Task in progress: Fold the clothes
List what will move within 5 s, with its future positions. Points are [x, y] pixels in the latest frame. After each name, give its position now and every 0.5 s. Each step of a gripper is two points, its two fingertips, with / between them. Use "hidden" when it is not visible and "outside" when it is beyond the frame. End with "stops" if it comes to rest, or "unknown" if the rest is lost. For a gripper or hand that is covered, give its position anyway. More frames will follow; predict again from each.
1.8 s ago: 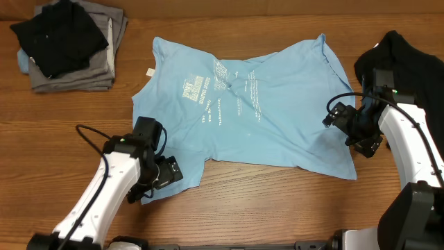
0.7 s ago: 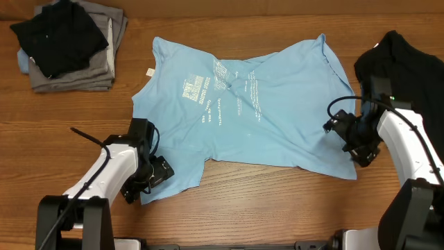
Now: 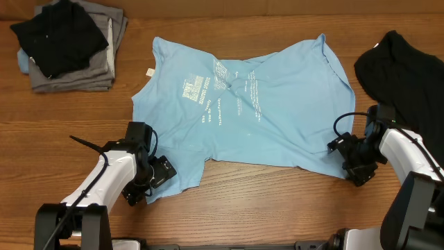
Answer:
light blue t-shirt: [244, 114] [244, 114] [242, 116] [241, 123] [246, 133] [248, 131] [249, 124] stops
robot's left gripper: [142, 198]/[169, 178] [142, 198]/[169, 178] [159, 192]/[159, 192] [148, 195]/[148, 195] [136, 196]/[136, 195] [136, 176]/[136, 176] [146, 151]/[146, 151] [138, 147]/[164, 131] [128, 84]/[161, 71] [138, 59]/[169, 51] [136, 80]/[164, 72]
robot's right gripper: [330, 154]/[347, 178] [335, 162]/[346, 179] [340, 171]/[340, 171] [349, 164]/[349, 164] [363, 174]/[363, 174] [369, 160]/[369, 160] [361, 141]/[361, 141] [347, 122]/[361, 148] [364, 58]/[385, 83] [329, 42]/[350, 61] [311, 52]/[333, 67]

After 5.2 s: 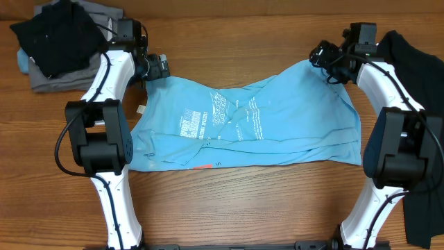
robot's left gripper: [137, 79]/[165, 72] [145, 75]/[171, 68] [150, 74]/[171, 69] [160, 75]/[180, 72] [162, 76]/[178, 73] [168, 76]/[177, 75] [167, 67]/[169, 66] [147, 78]/[147, 78] [120, 97]/[123, 96] [118, 114]/[141, 109] [137, 87]/[166, 81]
robot's right gripper: [312, 55]/[332, 68] [314, 53]/[331, 65] [299, 54]/[317, 65] [301, 56]/[318, 66] [305, 55]/[320, 63] [313, 62]/[316, 63] [324, 55]/[324, 55] [330, 62]/[330, 63] [345, 72]/[345, 72] [359, 83]/[359, 83] [353, 90]/[353, 90]

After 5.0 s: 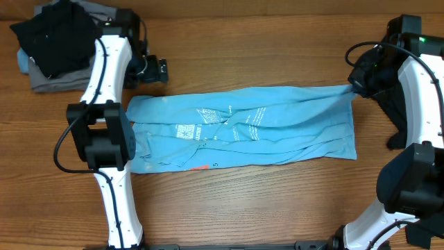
light blue t-shirt: [244, 129] [244, 129] [244, 129] [241, 130] [238, 132] [238, 133] [238, 134] [237, 134] [235, 135] [232, 136] [229, 137]
robot's left gripper: [137, 87]/[166, 81] [149, 99]/[176, 97] [158, 103]/[166, 103] [147, 94]/[156, 93] [146, 117]/[152, 116] [142, 121]/[156, 119] [144, 91]/[174, 87] [155, 98]/[184, 96] [167, 104]/[175, 104] [149, 110]/[151, 110] [151, 119]/[157, 119]
robot's right gripper: [353, 90]/[353, 90] [352, 89]/[352, 89] [352, 89]/[352, 89] [350, 102]/[350, 102] [339, 118]/[339, 118] [354, 138]/[354, 138] [357, 125]/[382, 151] [343, 120]/[368, 144] [342, 120]/[368, 144] [340, 124]/[353, 136] [307, 119]/[323, 129]

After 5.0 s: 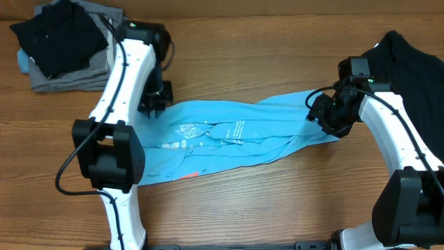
light blue t-shirt: [229, 137] [225, 138] [221, 138] stops
robot's left gripper: [151, 119]/[157, 119] [157, 132]/[167, 132] [118, 122]/[140, 113] [118, 116]/[138, 104] [118, 111]/[136, 98] [98, 126]/[117, 111] [112, 131]/[132, 118] [111, 129]/[129, 117] [112, 127]/[128, 117] [113, 130]/[129, 120] [121, 127]/[121, 127]

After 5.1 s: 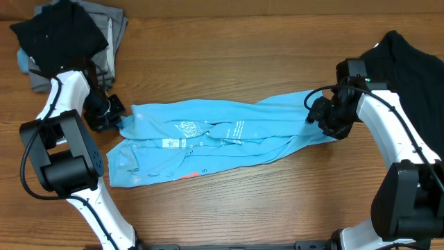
robot's left gripper: [120, 127]/[120, 127] [112, 113]/[112, 113] [97, 137]/[98, 137] [116, 156]/[117, 156] [135, 178]/[140, 176] [124, 160]/[152, 147] [127, 143]/[154, 130] [137, 151]/[157, 143] [144, 141]/[144, 141] [126, 120]/[131, 118] [116, 146]/[150, 132]
robot's right gripper: [307, 121]/[323, 130] [314, 116]/[321, 121] [326, 119]/[329, 121] [329, 121]/[332, 123] [321, 112]/[329, 118] [296, 99]/[315, 111] [294, 100]/[314, 111] [294, 100]/[314, 111] [299, 105]/[310, 111] [296, 109]/[309, 116] [295, 108]/[310, 117]

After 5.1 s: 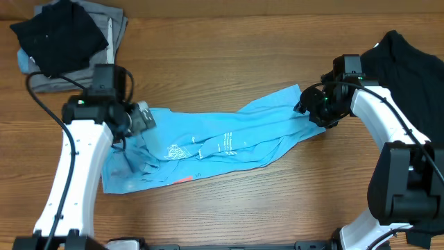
light blue t-shirt: [212, 142] [210, 142] [210, 142] [210, 142] [210, 142] [210, 142] [210, 143] [213, 144] [220, 145] stops
robot's left gripper: [110, 137]/[143, 121] [105, 119]/[128, 101] [97, 115]/[118, 99] [100, 117]/[118, 105] [108, 115]/[112, 112] [110, 121]/[110, 120] [105, 119]/[105, 118] [121, 138]/[121, 138] [116, 179]/[116, 179] [130, 201]/[130, 201] [133, 192]/[133, 192]
robot's right gripper: [295, 110]/[310, 119] [295, 111]/[311, 120] [295, 113]/[311, 122] [295, 114]/[311, 124] [295, 115]/[311, 124] [298, 115]/[314, 124] [298, 113]/[315, 122] [298, 111]/[315, 120] [298, 109]/[315, 118] [302, 107]/[318, 117] [302, 105]/[319, 114]

